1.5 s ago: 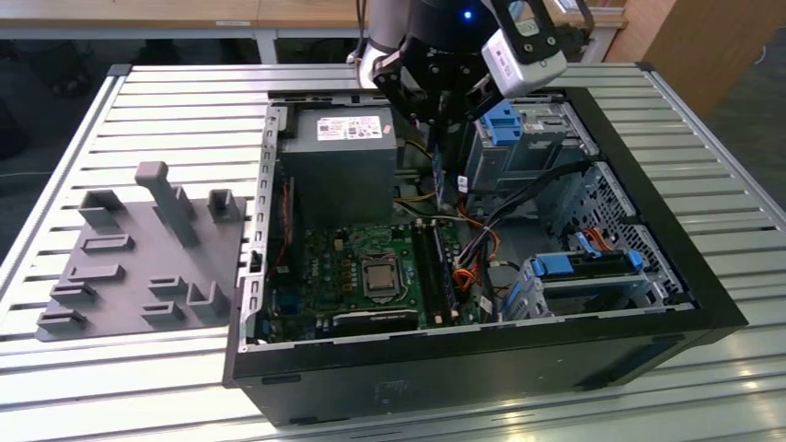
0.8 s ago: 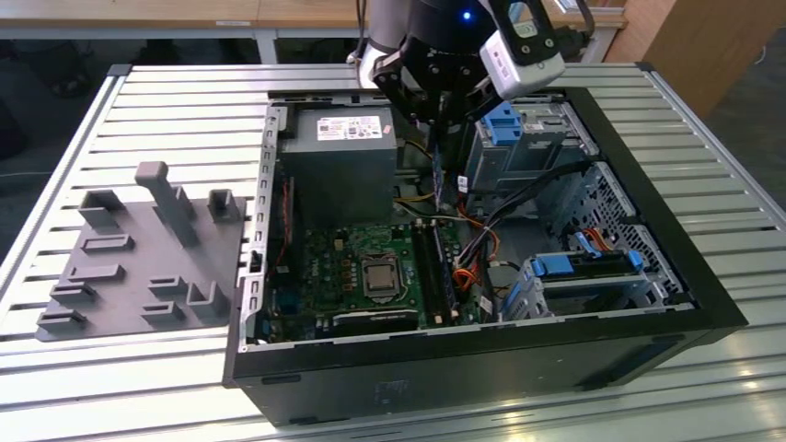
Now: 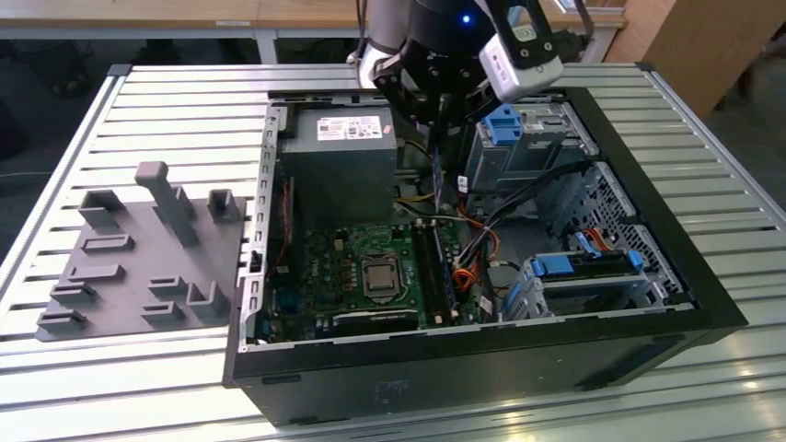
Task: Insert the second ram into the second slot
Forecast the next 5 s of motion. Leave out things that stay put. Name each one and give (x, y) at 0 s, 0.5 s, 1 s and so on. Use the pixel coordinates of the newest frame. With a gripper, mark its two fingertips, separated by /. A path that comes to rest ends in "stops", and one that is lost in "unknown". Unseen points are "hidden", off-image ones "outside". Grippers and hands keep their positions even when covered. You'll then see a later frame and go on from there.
RAM stick: (438, 173) (438, 179) (437, 184) (437, 188) (437, 191) (437, 195) (437, 198) (437, 201) stops
gripper: (439, 150)/(435, 150) (439, 154)/(435, 154) (438, 158)/(434, 158) (438, 162)/(434, 162) (438, 164)/(434, 164) (437, 166)/(433, 166) (436, 168)/(432, 168) (436, 170)/(432, 170) stops

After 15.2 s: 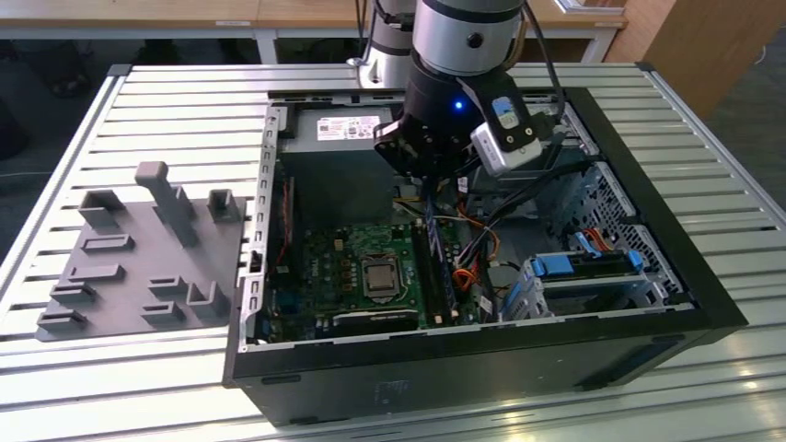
RAM stick: (434, 230) (434, 230) (434, 232) (435, 235) (435, 238) (435, 240) (435, 241) (435, 242) (436, 245) stops
gripper: (430, 196)/(426, 196) (430, 197)/(426, 197) (429, 201)/(426, 201) (430, 206)/(426, 206) (431, 209)/(427, 209) (430, 209)/(427, 209) (430, 206)/(427, 206) (430, 207)/(426, 207) (430, 211)/(426, 211) (429, 215)/(426, 215) (429, 217)/(425, 218)

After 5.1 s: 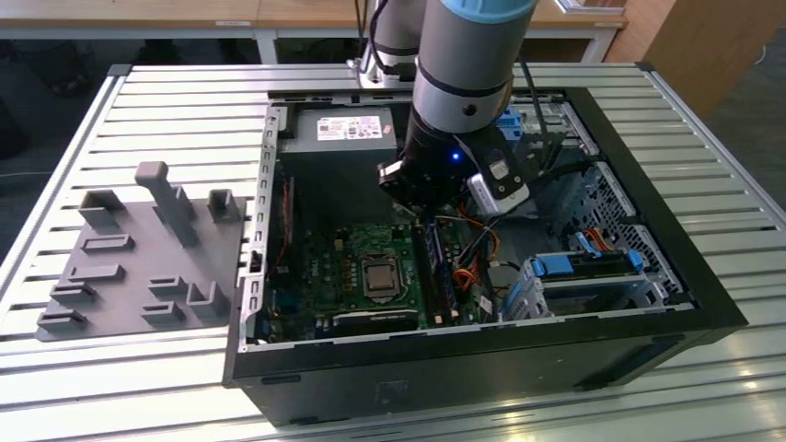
RAM stick: (436, 249) (437, 252) (438, 255) (439, 257) (440, 259) stops
gripper: (429, 218)/(425, 218) (429, 224)/(425, 224) (430, 231)/(427, 232) (430, 235)/(427, 235) (431, 237)/(428, 237) (431, 239)/(428, 239) (432, 241)/(429, 241) (432, 243)/(429, 243) stops

